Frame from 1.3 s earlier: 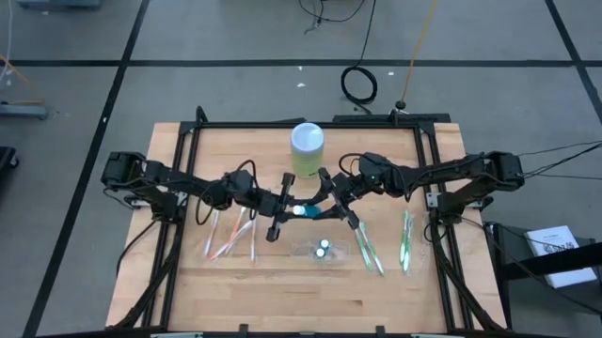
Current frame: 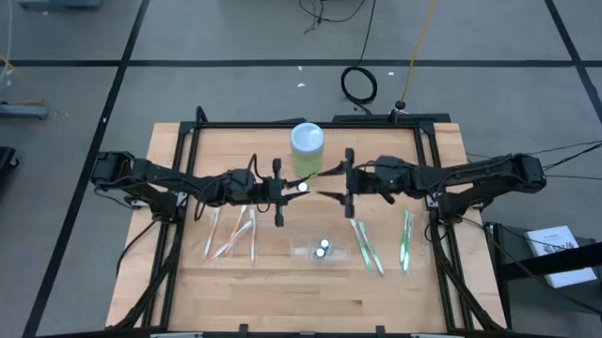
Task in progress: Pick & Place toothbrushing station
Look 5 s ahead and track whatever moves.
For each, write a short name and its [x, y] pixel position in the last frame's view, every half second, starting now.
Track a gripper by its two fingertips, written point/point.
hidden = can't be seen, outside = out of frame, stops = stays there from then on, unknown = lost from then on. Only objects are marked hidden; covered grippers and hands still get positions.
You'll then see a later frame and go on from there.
small blue mouthwash bottle: [303, 191] [303, 191] [303, 192] [303, 192] [303, 192] [303, 192] [302, 192] [302, 192] [302, 193] [303, 193] [311, 204]
robot's left gripper: [310, 191]/[310, 191] [309, 191]/[309, 191] [309, 192]/[309, 192] [309, 192]/[309, 192] [309, 191]/[309, 191] [309, 191]/[309, 191] [308, 193]/[308, 193] [308, 194]/[308, 194] [308, 194]/[308, 194] [309, 191]/[309, 200] [287, 172]/[290, 189]
robot's right gripper: [317, 191]/[318, 175] [301, 197]/[301, 181] [300, 191]/[300, 183] [300, 193]/[300, 185] [302, 192]/[301, 182] [305, 193]/[304, 182] [303, 195]/[301, 185] [301, 194]/[300, 185] [301, 193]/[300, 187] [304, 192]/[304, 186] [315, 202]/[314, 197]

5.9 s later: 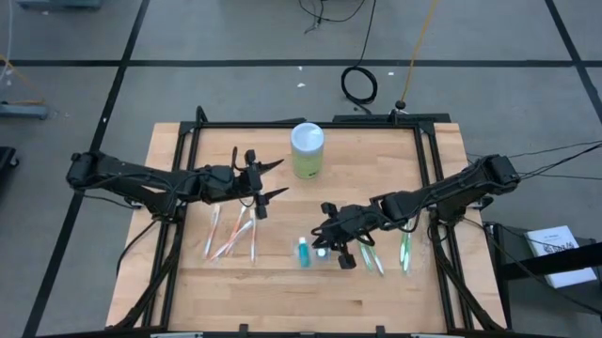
clear plastic organizer: [320, 251] [320, 251] [320, 251] [320, 251] [321, 254] [323, 258] [325, 260] stops
robot's left gripper: [285, 170]/[288, 186] [285, 180]/[287, 195] [288, 193]/[289, 208] [289, 193]/[289, 208] [288, 191]/[289, 206] [287, 187]/[289, 202] [287, 187]/[290, 202] [287, 187]/[290, 202] stops
robot's right gripper: [313, 246]/[313, 245] [316, 244]/[316, 242] [306, 247]/[302, 232] [299, 251]/[296, 236] [301, 258]/[298, 247] [303, 256]/[301, 250] [307, 258]/[306, 255] [315, 256]/[312, 246] [313, 264]/[308, 248] [310, 271]/[304, 257] [308, 267]/[302, 254]

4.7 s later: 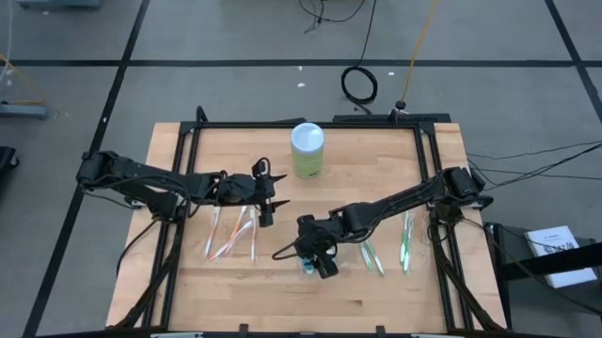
small blue mouthwash bottle: [308, 263] [308, 264] [309, 264] [309, 264] [309, 265] [309, 264] [311, 261] [322, 252] [325, 255] stops
robot's right gripper: [304, 265]/[299, 251] [308, 268]/[302, 255] [310, 268]/[305, 255] [313, 275]/[307, 263] [310, 274]/[305, 264] [308, 270]/[306, 265] [305, 268]/[304, 265] [319, 254]/[317, 250] [324, 259]/[323, 255] [325, 260]/[322, 253] [325, 262]/[319, 250]

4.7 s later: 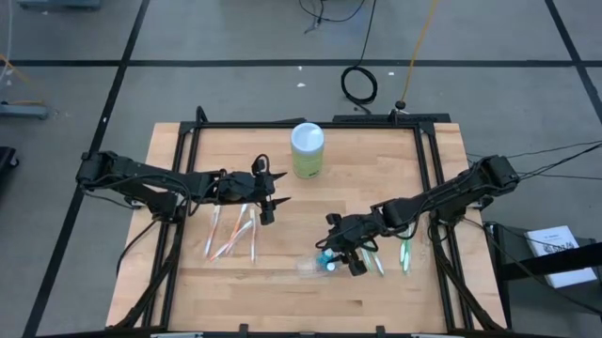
robot's left gripper: [288, 182]/[291, 197] [288, 182]/[291, 197] [289, 189]/[291, 204] [289, 181]/[292, 195] [288, 181]/[292, 195] [288, 182]/[291, 196] [281, 186]/[282, 201] [239, 178]/[239, 194] [236, 180]/[238, 194] stops
robot's right gripper: [326, 262]/[322, 251] [328, 258]/[323, 246] [344, 277]/[339, 267] [321, 296]/[318, 289] [301, 282]/[301, 281] [304, 269]/[304, 268] [360, 235]/[360, 232] [375, 219]/[375, 218] [380, 215]/[380, 214] [380, 219]/[380, 218] [389, 210]/[392, 201]

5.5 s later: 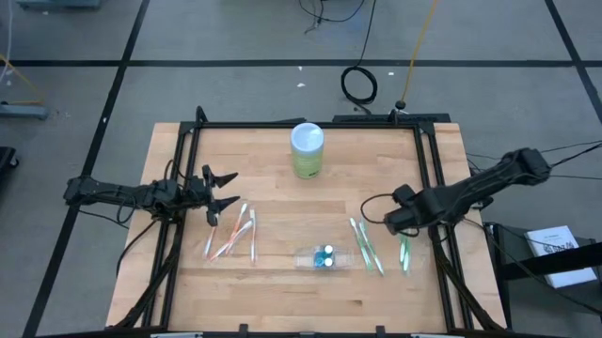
wrapped green toothbrush: [408, 245] [413, 246] [414, 246] [415, 245] [416, 244] [404, 236] [390, 222] [385, 215] [385, 216] [388, 215] [388, 208]
wrapped green toothbrush: [404, 238] [405, 237] [405, 237] [405, 237] [405, 237] [400, 233] [386, 227] [380, 224] stops
robot's right gripper: [401, 214]/[409, 209] [399, 219]/[407, 216] [402, 222]/[409, 217] [410, 239]/[415, 236] [421, 245]/[421, 245] [408, 233]/[408, 233] [390, 215]/[390, 215] [387, 198]/[390, 195] [382, 199]/[390, 194] [381, 196]/[387, 193] [376, 189]/[378, 188]

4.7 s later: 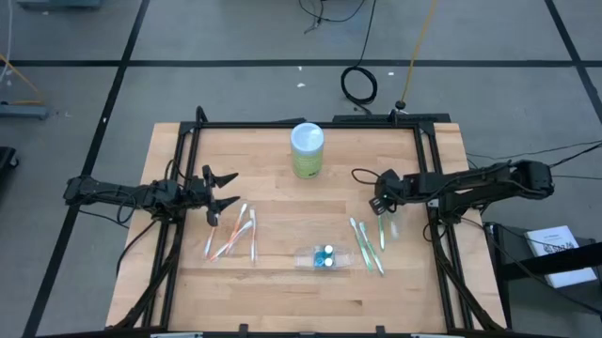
wrapped green toothbrush: [389, 214] [387, 204] [367, 220] [348, 236] [337, 242] stops
robot's right gripper: [380, 195]/[383, 193] [366, 184]/[368, 182] [345, 210]/[345, 207] [342, 236]/[341, 233] [328, 234]/[327, 231] [326, 235]/[325, 232] [327, 241]/[325, 231] [337, 223]/[338, 209] [369, 204]/[377, 198] [373, 204]/[380, 200] [374, 205]/[379, 202]

